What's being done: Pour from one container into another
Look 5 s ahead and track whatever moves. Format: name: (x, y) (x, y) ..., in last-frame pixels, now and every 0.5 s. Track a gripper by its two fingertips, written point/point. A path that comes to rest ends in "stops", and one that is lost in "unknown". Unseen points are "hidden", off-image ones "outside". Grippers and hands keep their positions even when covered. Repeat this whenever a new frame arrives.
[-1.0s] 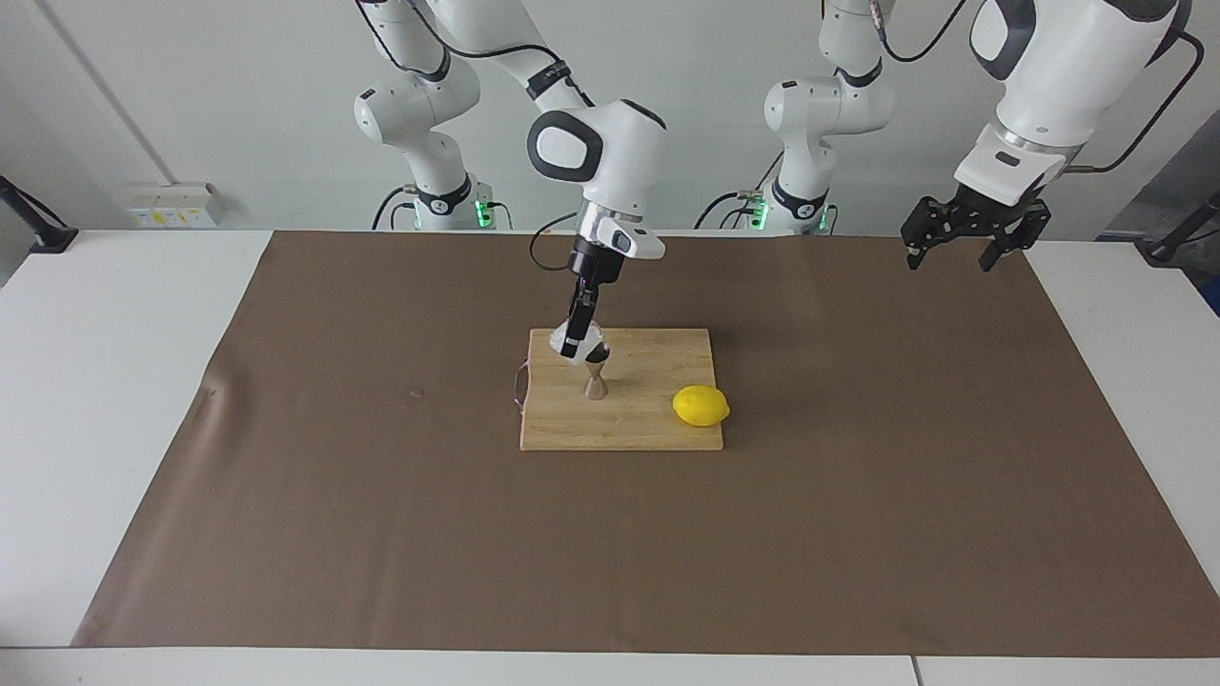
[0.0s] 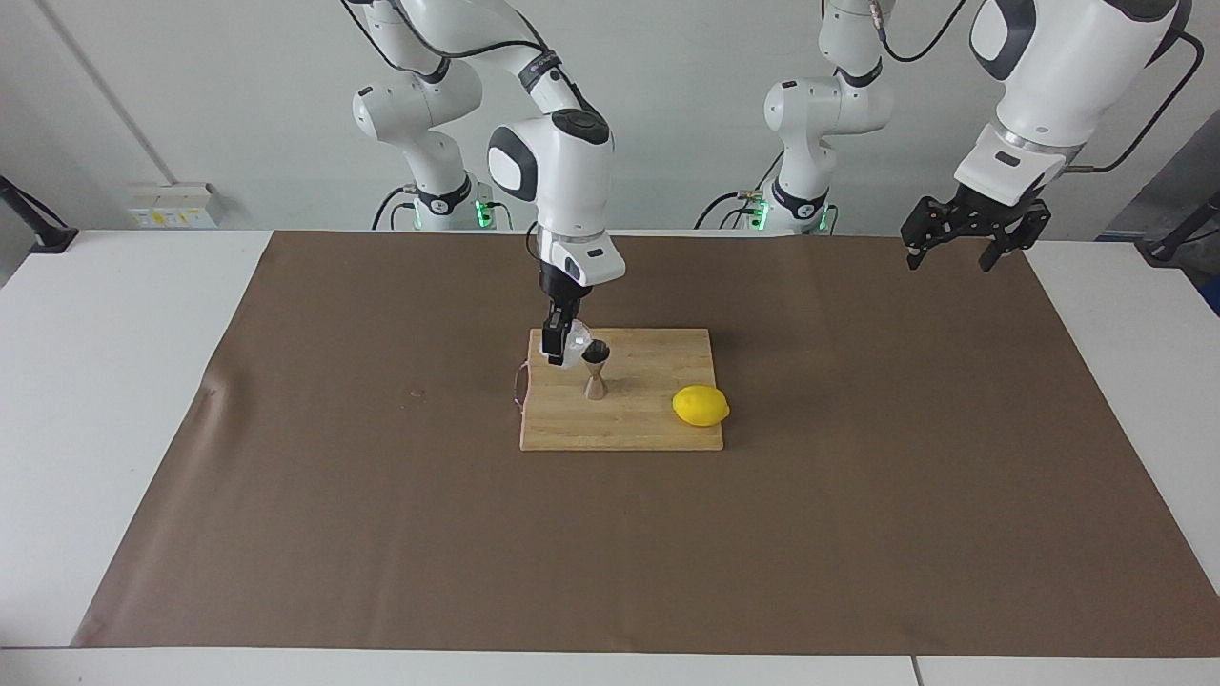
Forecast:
small clear glass cup: (572, 341) (558, 346) (514, 359) (459, 368) (423, 372) (409, 375) (404, 379) stops
robot's right gripper: (557, 364)/(564, 345) (552, 368)/(560, 346) (509, 384)/(517, 359) (457, 393)/(463, 368) (412, 393)/(418, 370) (411, 398)/(417, 375) (405, 399)/(412, 377) (387, 409)/(401, 367) (352, 387)/(379, 344) (340, 365)/(392, 325) (341, 334)/(412, 311)

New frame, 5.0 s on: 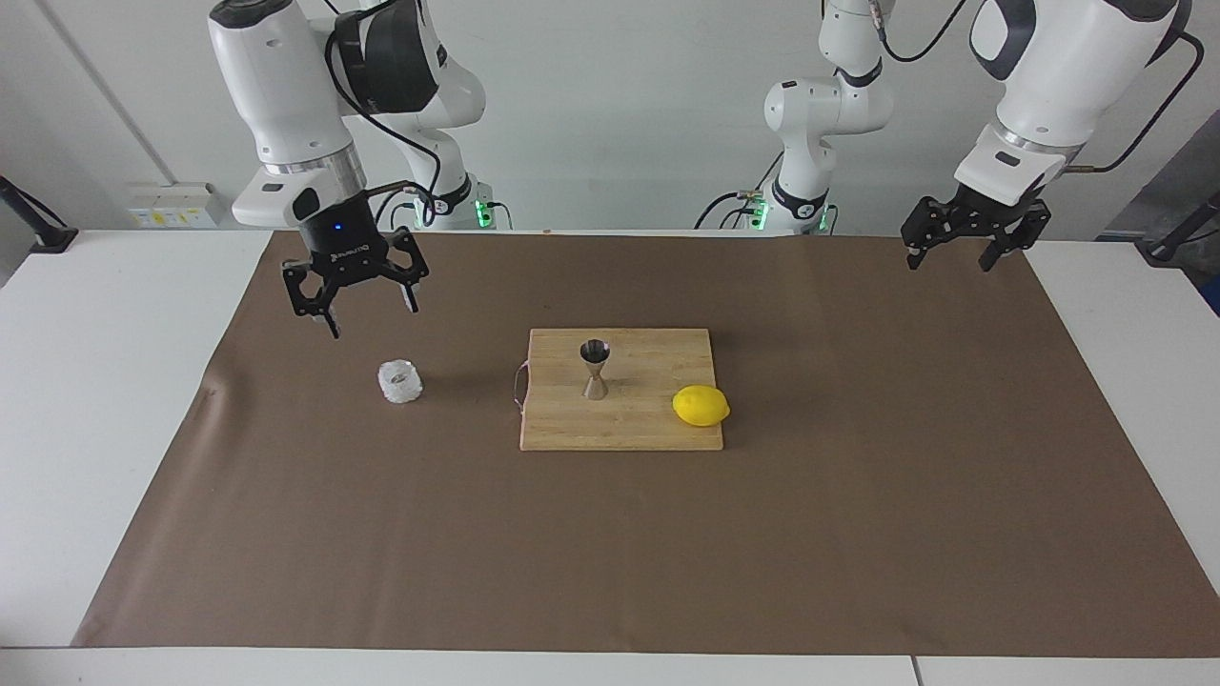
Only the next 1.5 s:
robot's right gripper: (339, 332)/(410, 309) (282, 288)/(354, 286) (294, 240)/(356, 251) (290, 238)/(353, 251)

